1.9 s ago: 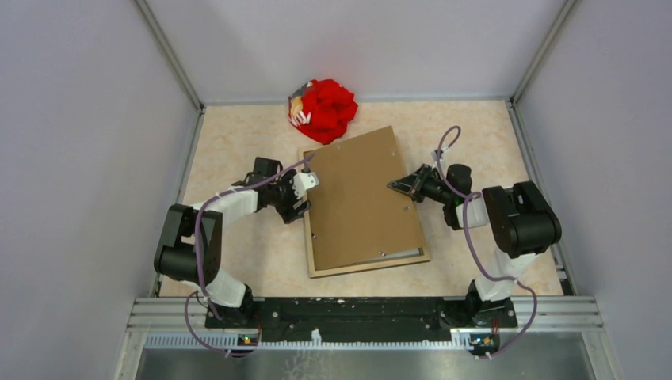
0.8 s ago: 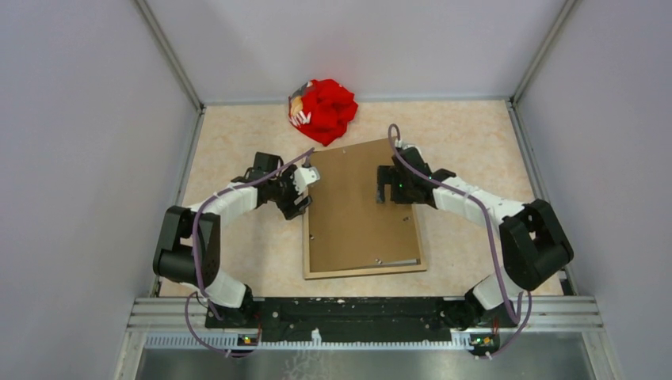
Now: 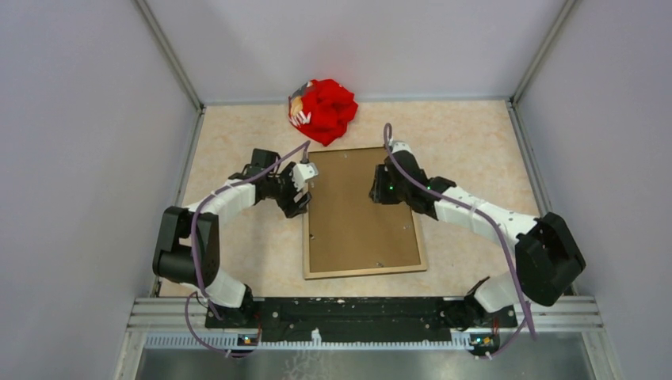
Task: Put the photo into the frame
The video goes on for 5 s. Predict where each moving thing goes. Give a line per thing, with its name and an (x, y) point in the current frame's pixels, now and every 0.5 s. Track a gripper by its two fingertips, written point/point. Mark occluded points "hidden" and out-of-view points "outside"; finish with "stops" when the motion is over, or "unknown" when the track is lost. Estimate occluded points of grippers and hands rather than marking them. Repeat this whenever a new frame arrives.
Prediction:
robot's right gripper: (370, 194)/(377, 194) (329, 225)/(331, 225) (317, 232)/(319, 232) (313, 235)/(315, 235) (309, 234)/(311, 234) stops

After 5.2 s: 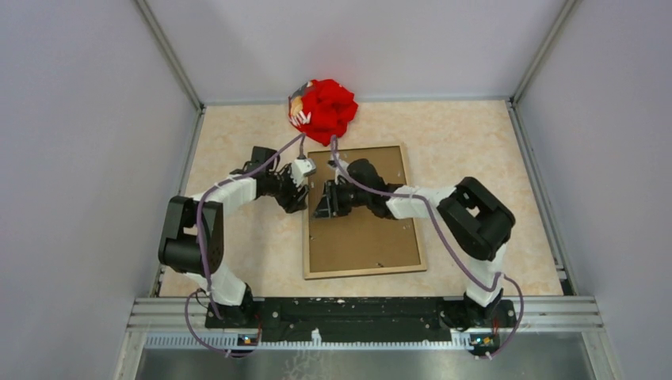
robot's left gripper: (298, 194)/(306, 207) (298, 185)/(307, 195) (302, 188)/(306, 193) (304, 188)/(306, 191) (304, 189)/(306, 191) (304, 189)/(306, 191) (304, 189)/(306, 191) (303, 188)/(305, 190) (299, 173)/(302, 176) (302, 176)/(307, 180) (303, 176)/(307, 179)
robot's right gripper: (312, 216)/(317, 215) (325, 189)/(331, 189) (318, 184)/(322, 184) (314, 183)/(317, 183) (310, 183)/(313, 184) (308, 185)/(310, 185) (306, 184)/(308, 184) (311, 185)/(314, 186) (330, 159)/(335, 161) (342, 167)/(348, 169) (339, 158)/(346, 160)

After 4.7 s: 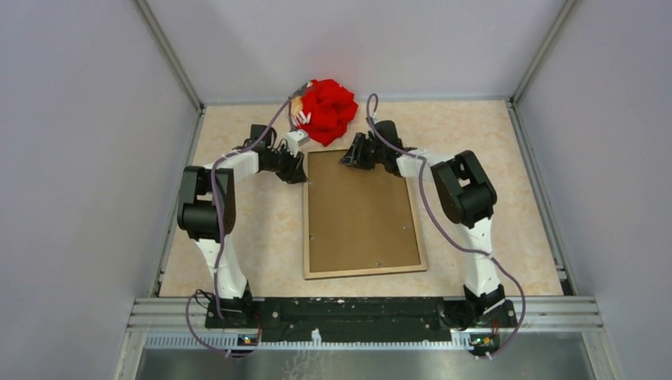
brown backing board: (360, 211) (360, 211) (360, 211) (360, 211) (360, 211) (360, 211) (356, 212) (351, 212) (345, 213) (341, 210) (345, 203)
wooden picture frame: (360, 211) (360, 211) (360, 211) (360, 211) (360, 211) (360, 211) (356, 212) (351, 212) (345, 213) (341, 210) (345, 203)
robot's left gripper: (302, 175)/(307, 179) (303, 176)/(307, 179) (303, 176)/(307, 179) (302, 175)/(307, 181) (307, 141)/(314, 147) (316, 148)/(318, 150) (310, 156)/(311, 157) (295, 164)/(297, 165) (283, 173)/(285, 175) (285, 148)/(292, 154) (294, 158)/(295, 159)
robot's right gripper: (341, 162)/(347, 164) (339, 157)/(345, 159) (340, 156)/(346, 158) (342, 154)/(347, 156) (344, 156)/(349, 158) (345, 158)/(350, 161) (379, 151)/(398, 161) (396, 246)/(415, 258) (395, 265)/(415, 280) (382, 246)/(397, 263) (396, 227)/(410, 246)

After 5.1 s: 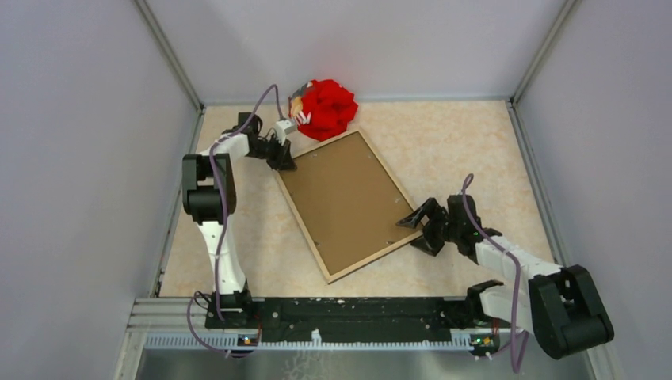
brown backing board: (346, 202) (348, 198) (349, 196) (349, 202) (348, 215) (349, 218) (347, 214) (348, 212) (349, 213) (354, 217) (356, 219)
wooden picture frame: (346, 202) (348, 198) (349, 196) (349, 202) (348, 215) (349, 218) (347, 214) (348, 212) (349, 213) (354, 217) (356, 219)
robot's left gripper: (296, 167)/(297, 168) (293, 176)/(297, 181) (287, 146)/(296, 150) (291, 157)/(295, 159) (283, 183)/(285, 185) (283, 172)/(286, 174) (273, 184)/(278, 187) (277, 193)/(278, 194) (278, 195)/(278, 195) (283, 202)/(283, 202) (285, 205)/(285, 205)
robot's right gripper: (399, 222)/(412, 241) (406, 209)/(420, 228) (409, 212)/(423, 230) (410, 212)/(424, 230) (412, 203)/(428, 220) (413, 198)/(429, 216) (410, 185)/(427, 203) (410, 162)/(428, 179) (367, 178)/(385, 192) (321, 175)/(338, 187) (293, 196)/(308, 205)

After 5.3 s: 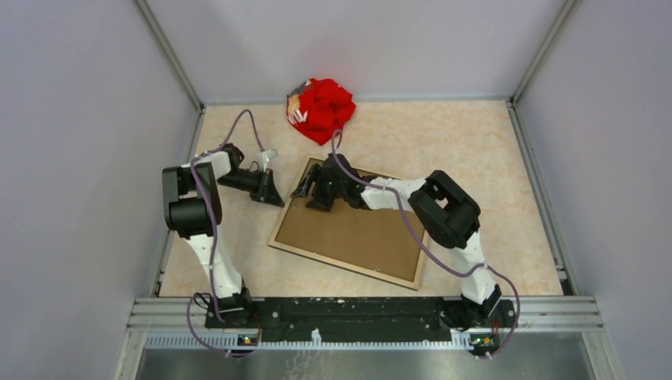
robot's right gripper: (291, 196)/(305, 205) (287, 196)/(300, 205) (285, 196)/(298, 205) (281, 195)/(294, 204) (280, 195)/(293, 203) (278, 196)/(291, 204) (312, 160)/(327, 167) (330, 162)/(346, 169) (328, 166)/(342, 174) stops

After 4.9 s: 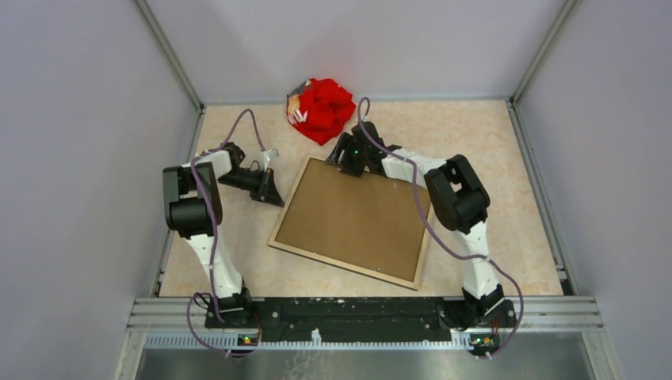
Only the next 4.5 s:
robot's right gripper: (326, 163)/(340, 171) (327, 161)/(341, 169) (325, 160)/(339, 167) (323, 159)/(336, 166) (354, 159)/(370, 168) (380, 179)/(396, 189) (382, 174)/(398, 183) (377, 169)/(391, 178) stops

